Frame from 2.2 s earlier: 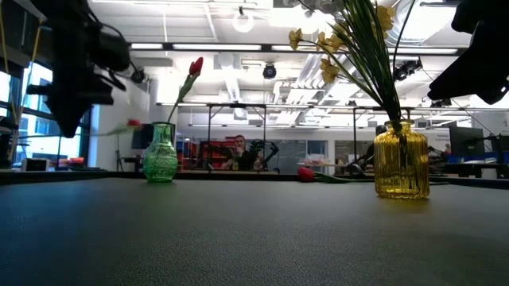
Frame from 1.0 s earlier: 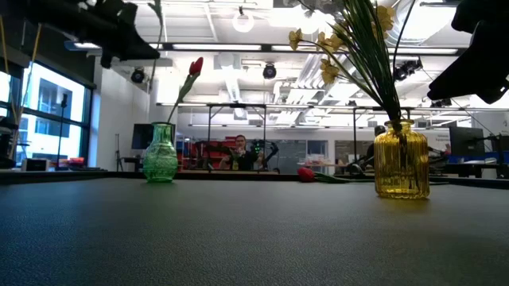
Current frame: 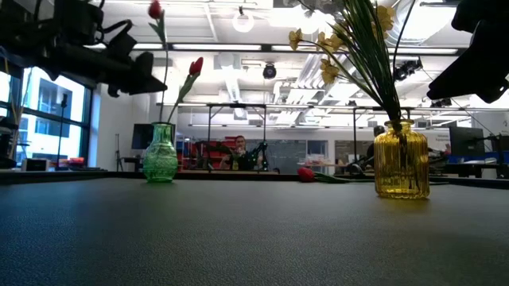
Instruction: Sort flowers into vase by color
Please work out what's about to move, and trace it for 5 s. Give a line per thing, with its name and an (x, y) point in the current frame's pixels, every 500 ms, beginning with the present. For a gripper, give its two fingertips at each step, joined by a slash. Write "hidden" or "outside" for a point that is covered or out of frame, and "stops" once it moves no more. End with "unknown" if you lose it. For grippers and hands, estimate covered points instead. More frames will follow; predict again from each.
red tulip: (162, 49) (167, 56) (171, 62) (173, 64) (170, 114) (174, 112) (177, 110) stops
left gripper: (167, 89)/(167, 86) (169, 96)/(169, 93) (170, 103)/(170, 100) (169, 106)/(170, 103) (169, 106)/(173, 104) (172, 94)/(175, 92) (175, 82)/(178, 79) (178, 70)/(181, 67) (187, 66)/(190, 62) (198, 79)/(201, 75) (201, 95)/(204, 92)
right gripper: (428, 96)/(429, 86) (427, 96)/(429, 86) (427, 95)/(429, 86) (427, 95)/(429, 84) (427, 95)/(429, 84) (429, 95)/(431, 85) (430, 96)/(432, 86) (432, 96)/(434, 87) (459, 64)/(464, 58) outside outside

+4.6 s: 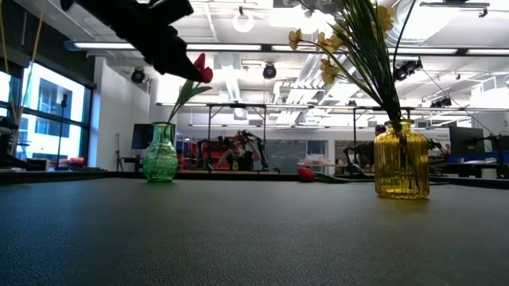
red tulip: hidden hidden hidden hidden (485, 180) hidden hidden (234, 24) (231, 28) (230, 33) (236, 37)
left gripper: (200, 82)/(203, 79) (201, 97)/(203, 94) (201, 104)/(203, 101) (202, 105)/(205, 101) (200, 97)/(202, 94) (199, 73)/(199, 69) (205, 2)/(203, 0) outside outside outside outside

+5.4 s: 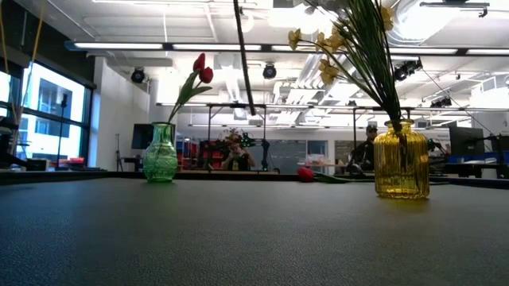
red tulip: (242, 41) (226, 41) (198, 43) (162, 46) (150, 34) (159, 39) (166, 50) (168, 71) (172, 86) (175, 95) (175, 94)
left gripper: outside outside outside (173, 12)/(180, 8) outside outside (168, 44)/(172, 41) (171, 64)/(176, 61) (156, 71)/(162, 67) (151, 59)/(157, 52) (163, 37)/(167, 26)

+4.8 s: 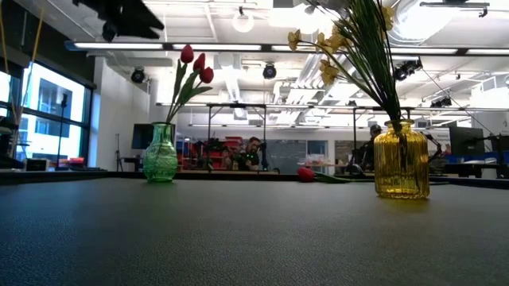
left gripper: (160, 37)/(165, 27) (168, 36)/(171, 25) (173, 41)/(175, 32) (169, 63)/(173, 53) (174, 73)/(177, 62) (174, 75)/(177, 63) (173, 80)/(174, 68) (173, 80)/(174, 68) (173, 80)/(174, 68) (174, 76)/(175, 64) (174, 74)/(176, 61)
right gripper: outside outside (334, 65)/(344, 68) (338, 120)/(348, 123) (350, 157)/(361, 160) (344, 170)/(355, 172) (327, 160)/(336, 164) (325, 160)/(334, 164) (324, 160)/(331, 165) (328, 180)/(334, 181) (332, 168)/(336, 170)

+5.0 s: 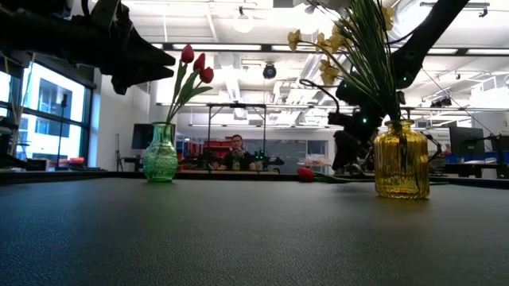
red tulip: (348, 179) (350, 176) (352, 174) hidden hidden hidden hidden (260, 33) (253, 33) (253, 37) (252, 39)
left gripper: (174, 74)/(176, 61) (174, 74)/(176, 61) (174, 74)/(176, 61) (175, 59)/(176, 47) (176, 41)/(176, 28) (180, 23)/(180, 11) (194, 9)/(195, 1) (211, 1)/(208, 0) (225, 0)/(221, 0) (235, 0)/(231, 0) (237, 0)/(235, 0)
right gripper: (332, 168)/(336, 170) (338, 172)/(342, 173) (343, 176)/(348, 176) (355, 128)/(360, 129) (369, 67)/(374, 70) (370, 15)/(375, 17) (317, 0)/(321, 0) (263, 0)/(266, 0) (254, 0)/(257, 0) (251, 0)/(254, 0) (249, 0)/(254, 0)

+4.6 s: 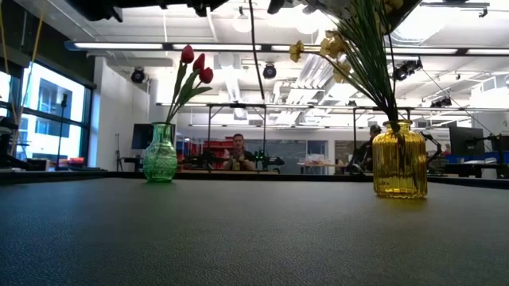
red tulip: (254, 38) (252, 39) (235, 40) (196, 41) (168, 36) (164, 44) (171, 73) (173, 97) stops
left gripper: (236, 0)/(232, 0) (238, 0)/(235, 0) (227, 1)/(227, 0) (196, 2)/(203, 0) (168, 13)/(174, 11) (163, 39)/(170, 37) (166, 67)/(175, 64) (155, 67)/(165, 64) (163, 36)/(167, 28) (152, 42)/(153, 34) (145, 63)/(146, 56)
right gripper: (251, 0)/(254, 0) (249, 0)/(254, 0) (248, 0)/(254, 0) outside outside outside outside (337, 3)/(342, 0) (385, 12)/(388, 7) (434, 37)/(437, 17) (425, 45)/(427, 31)

